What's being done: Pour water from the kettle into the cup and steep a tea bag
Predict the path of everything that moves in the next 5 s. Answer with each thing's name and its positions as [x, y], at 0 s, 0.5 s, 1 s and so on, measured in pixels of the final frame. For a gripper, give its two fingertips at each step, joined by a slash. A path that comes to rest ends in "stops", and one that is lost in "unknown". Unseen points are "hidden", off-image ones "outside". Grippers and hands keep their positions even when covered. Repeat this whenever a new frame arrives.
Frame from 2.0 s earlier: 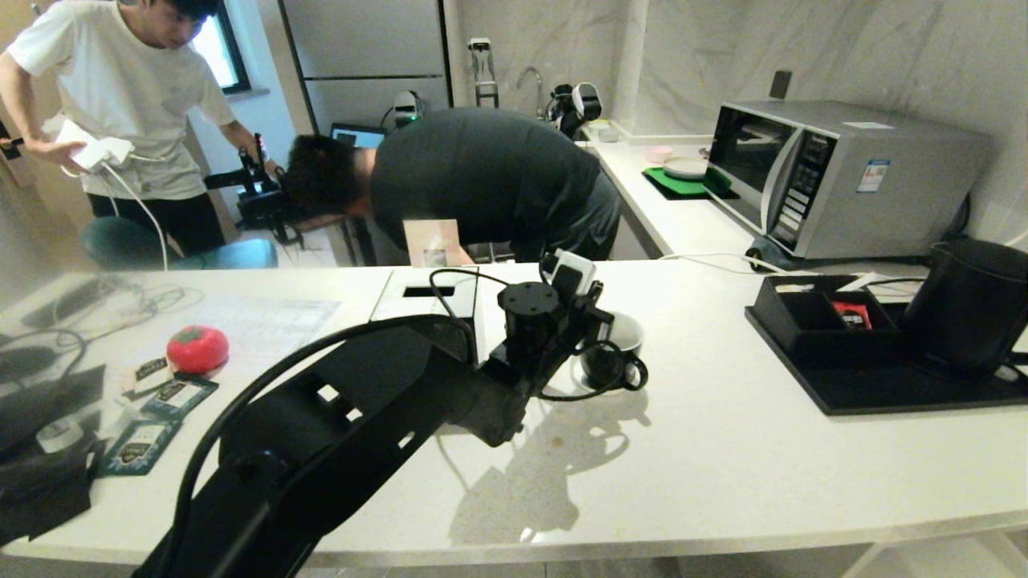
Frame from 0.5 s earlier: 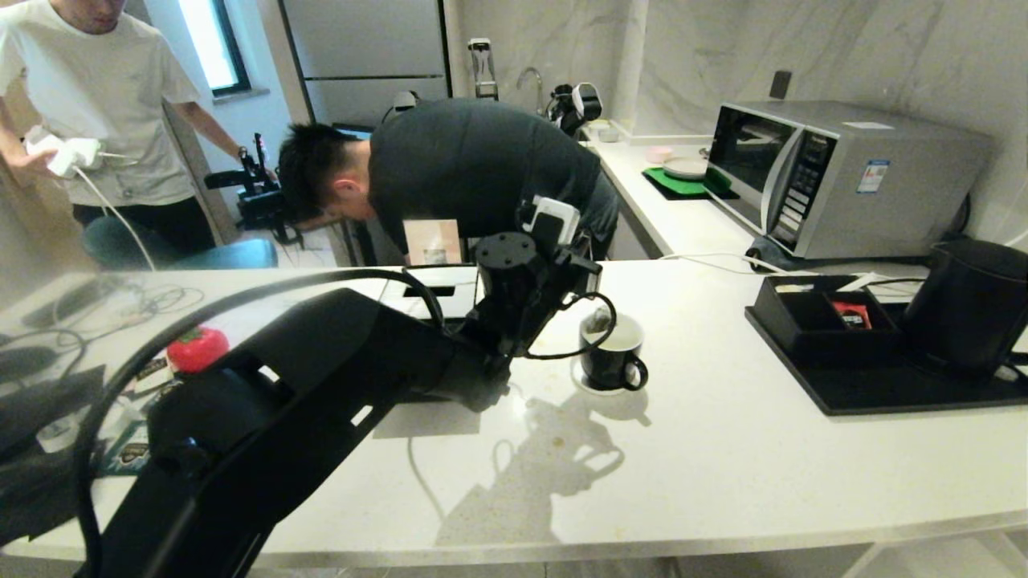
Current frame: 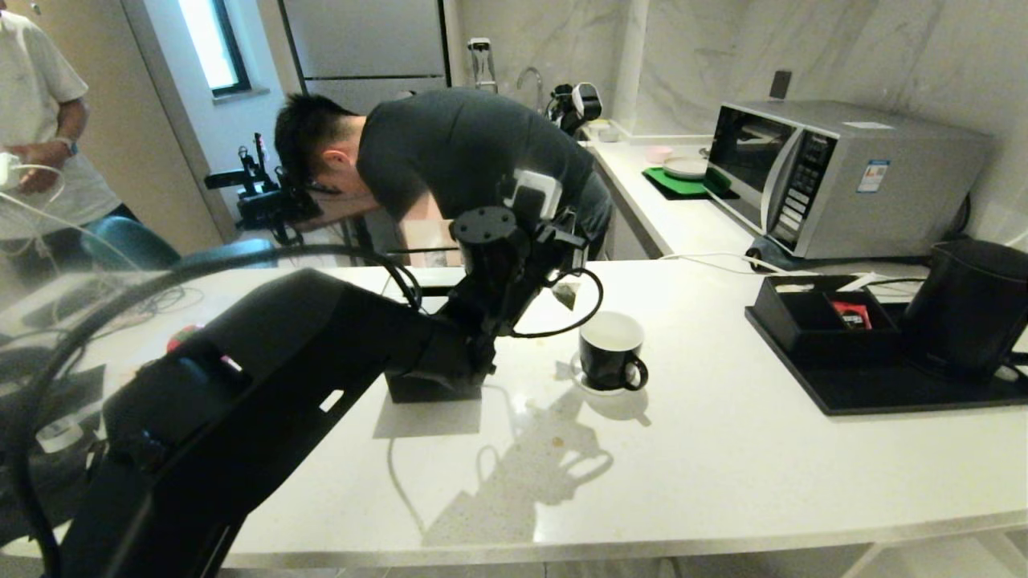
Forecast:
tea bag: [564, 294] [570, 282] [545, 261] [522, 246] [501, 247] [481, 265] [473, 268] [442, 266] [426, 281] [419, 291] hidden
robot's left gripper: [569, 209]/[570, 209] [552, 187]/[553, 187] [525, 163]/[527, 164] [503, 147]/[505, 147] [486, 152]/[488, 152] [446, 180]/[447, 180] [422, 191]/[424, 191] [414, 184]/[416, 185] [410, 193]/[411, 193] [410, 210]/[411, 210] [411, 224]/[412, 225]

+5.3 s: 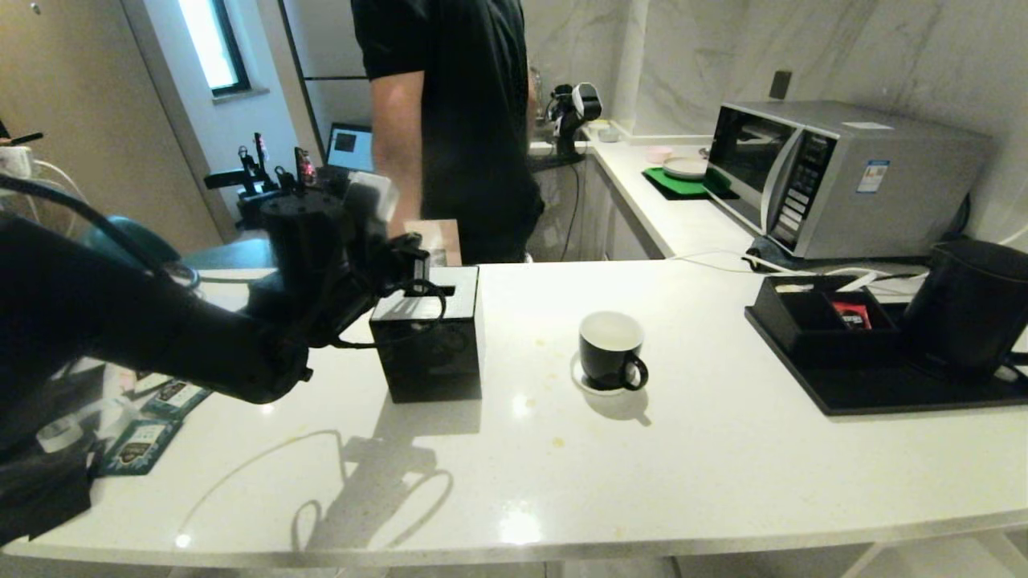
robot's left gripper: [413, 236]/[415, 237] [416, 246]/[418, 247] [418, 249]/[420, 250] [418, 250]/[422, 251] [398, 238]/[442, 247] [389, 230]/[449, 241] [378, 214]/[446, 226] [357, 216]/[431, 230] [346, 221]/[420, 234] [362, 235]/[375, 237] [328, 273]/[331, 273]

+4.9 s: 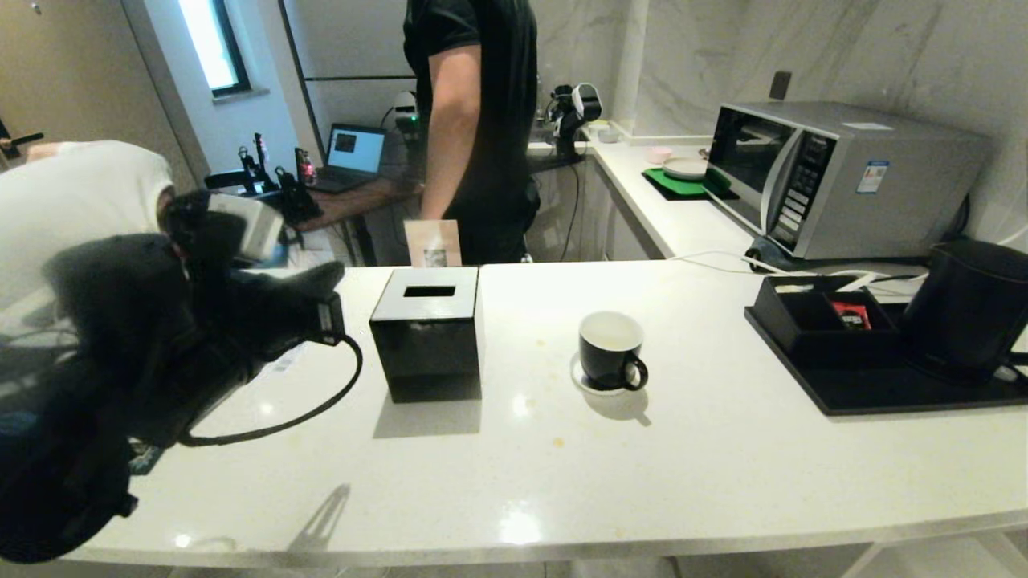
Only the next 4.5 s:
robot's left gripper: [335, 267]/[337, 267] [265, 334]/[267, 335] [190, 425]/[193, 425] [116, 528]/[119, 528] outside outside outside stops

